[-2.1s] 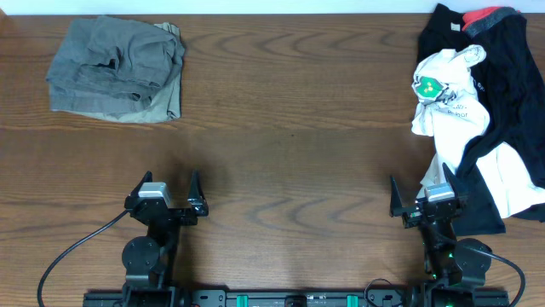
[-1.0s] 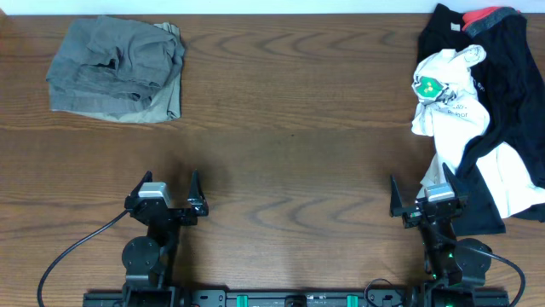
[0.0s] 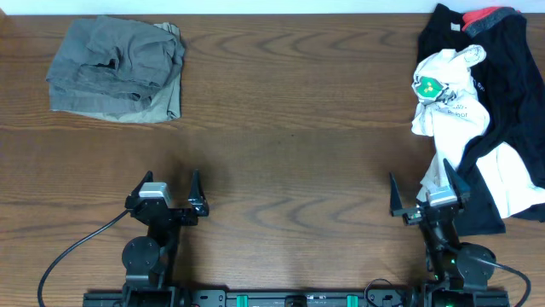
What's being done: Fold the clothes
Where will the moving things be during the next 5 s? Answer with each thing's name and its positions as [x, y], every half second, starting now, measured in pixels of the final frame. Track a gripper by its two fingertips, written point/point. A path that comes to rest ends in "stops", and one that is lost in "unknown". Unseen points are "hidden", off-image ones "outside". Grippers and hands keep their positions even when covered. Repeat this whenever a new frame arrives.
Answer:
black leggings with red waistband: [501, 106] [501, 106] [501, 106] [501, 106] [501, 106] [501, 106] [501, 105] [496, 95] [453, 58] [357, 74] [333, 107]
robot's left gripper: [155, 173]/[199, 173] [157, 169]/[202, 169] [160, 121]/[205, 118] [193, 117]/[229, 114] [195, 104]/[231, 104] [200, 103]/[237, 105] [202, 101]/[239, 104] [202, 95]/[239, 98] [167, 77]/[210, 79] [149, 96]/[192, 94] [151, 99]/[193, 98]
robot's right gripper: [391, 172]/[440, 160] [401, 145]/[456, 127] [396, 84]/[439, 68] [433, 29]/[480, 24] [507, 62]/outside [510, 81]/[539, 92] [515, 90]/[515, 90] outside outside [369, 2]/[369, 2] [307, 38]/[307, 38]

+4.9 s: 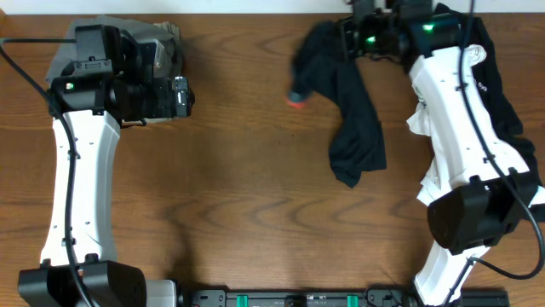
black leggings with red waistband: [342, 102] [298, 125] [299, 128] [302, 129] [307, 129] [307, 128] [307, 128] [307, 128] [307, 128] [280, 124] [267, 123]
robot's left gripper: [152, 99]/[194, 98] [149, 101]/[191, 99] [177, 120]/[210, 114] [233, 108]/[259, 109] [281, 111]/[309, 119] [225, 97]/[258, 99] [215, 116]/[243, 112] [243, 116]/[257, 113] [241, 112]/[242, 112] [194, 65]/[195, 65] [192, 68]/[193, 68]
robot's right gripper: [321, 36]/[321, 36] [275, 65]/[307, 44] [331, 63]/[363, 54] [334, 66]/[362, 58] [354, 57]/[380, 51] [354, 55]/[382, 49] [354, 57]/[382, 51] [355, 57]/[382, 52] [355, 60]/[381, 55] [355, 66]/[380, 62] [342, 92]/[365, 87]

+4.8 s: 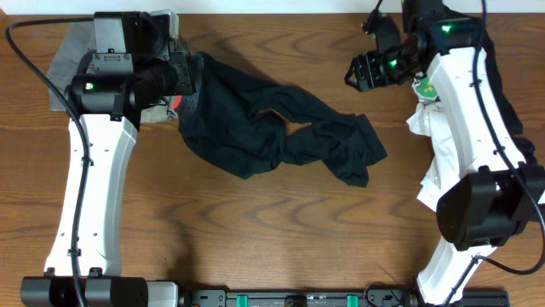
black leggings with red waistband: [267, 123] [267, 123] [267, 123] [270, 119] [274, 113] [272, 115] stops
robot's left gripper: [192, 67]/[193, 67] [192, 69]/[193, 69] [190, 70]/[191, 70] [188, 67]/[189, 67] [175, 63]/[176, 63] [165, 63]/[166, 63] stops
robot's right gripper: [345, 81]/[370, 75] [346, 118]/[366, 114] [350, 132]/[358, 131] [361, 104]/[361, 104] [404, 56]/[404, 56] [396, 92]/[396, 92] [346, 140]/[360, 138] [364, 101]/[387, 98] [388, 101]/[410, 103] [395, 108]/[399, 109] [402, 91]/[402, 91]

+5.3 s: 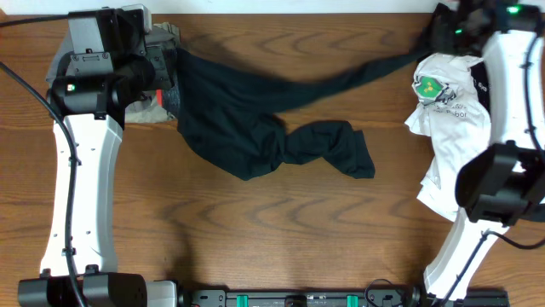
black leggings with red waistband: [273, 113] [273, 116] [277, 117] [280, 117] stops
white T-shirt with green print: [467, 145] [467, 145] [467, 145] [467, 145] [467, 145] [468, 144] [476, 141] [493, 142] [509, 143] [513, 142] [514, 140]
black garment with white logo: [482, 92] [482, 92] [482, 92] [482, 92] [482, 92] [483, 91] [487, 87] [493, 78] [499, 70] stops
robot's left gripper: [164, 60]/[165, 60] [170, 61]/[171, 61] [175, 65]/[175, 65] [180, 74]/[181, 74] [176, 76]/[187, 74] [176, 76]/[187, 74] [174, 77]/[190, 74] [182, 74]/[199, 72] stops
robot's right gripper: [442, 41]/[442, 41] [452, 46]/[452, 46] [455, 33]/[455, 33] [435, 77]/[439, 77] [434, 93]/[439, 94] [447, 117]/[447, 117] [476, 108]/[476, 108] [513, 116]/[513, 116] [511, 59]/[521, 63] [426, 73]/[426, 73] [422, 93]/[422, 93]

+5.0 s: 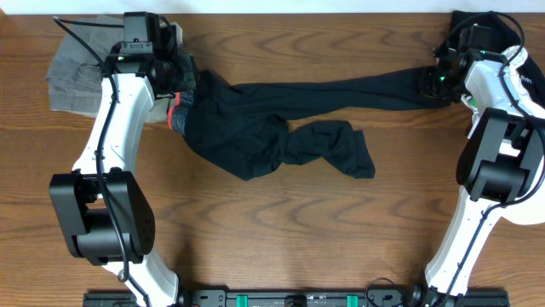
black leggings with red waistband: [284, 119] [301, 116] [305, 115] [305, 115] [305, 115] [305, 115] [305, 115] [306, 115] [311, 115] [320, 115] [324, 115]
robot's left gripper: [183, 77]/[199, 74] [183, 73]/[199, 70] [203, 92]/[219, 91] [175, 131]/[196, 127] [173, 138]/[194, 134] [158, 128]/[181, 124] [157, 119]/[180, 115] [157, 117]/[180, 114] [157, 117]/[180, 113] [157, 117]/[180, 113] [162, 135]/[185, 132]
robot's right gripper: [422, 93]/[422, 93] [464, 103]/[464, 104] [450, 66]/[472, 73] [424, 67]/[443, 72] [347, 100]/[364, 99] [358, 143]/[377, 141] [355, 176]/[372, 175] [360, 171]/[376, 171] [391, 170]/[391, 170] [463, 169]/[463, 169] [465, 157]/[494, 178]

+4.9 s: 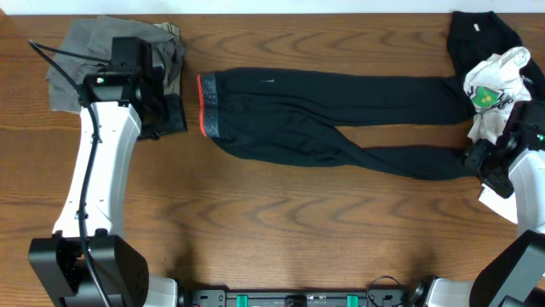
black leggings with red waistband: [324, 115] [324, 115] [324, 115] [324, 115] [322, 113] [318, 109] [318, 109] [318, 109] [318, 109] [318, 110] [311, 118]
robot's left gripper: [160, 128]/[183, 125] [191, 126]/[211, 126] [206, 132]/[224, 134] [205, 122]/[219, 123] [213, 89]/[214, 89] [198, 84]/[234, 86] [181, 116]/[212, 116] [190, 119]/[213, 122] [197, 111]/[216, 113] [207, 121]/[208, 121] [189, 159]/[190, 159]
robot's right gripper: [468, 162]/[496, 183] [439, 140]/[468, 156] [429, 136]/[459, 151] stops

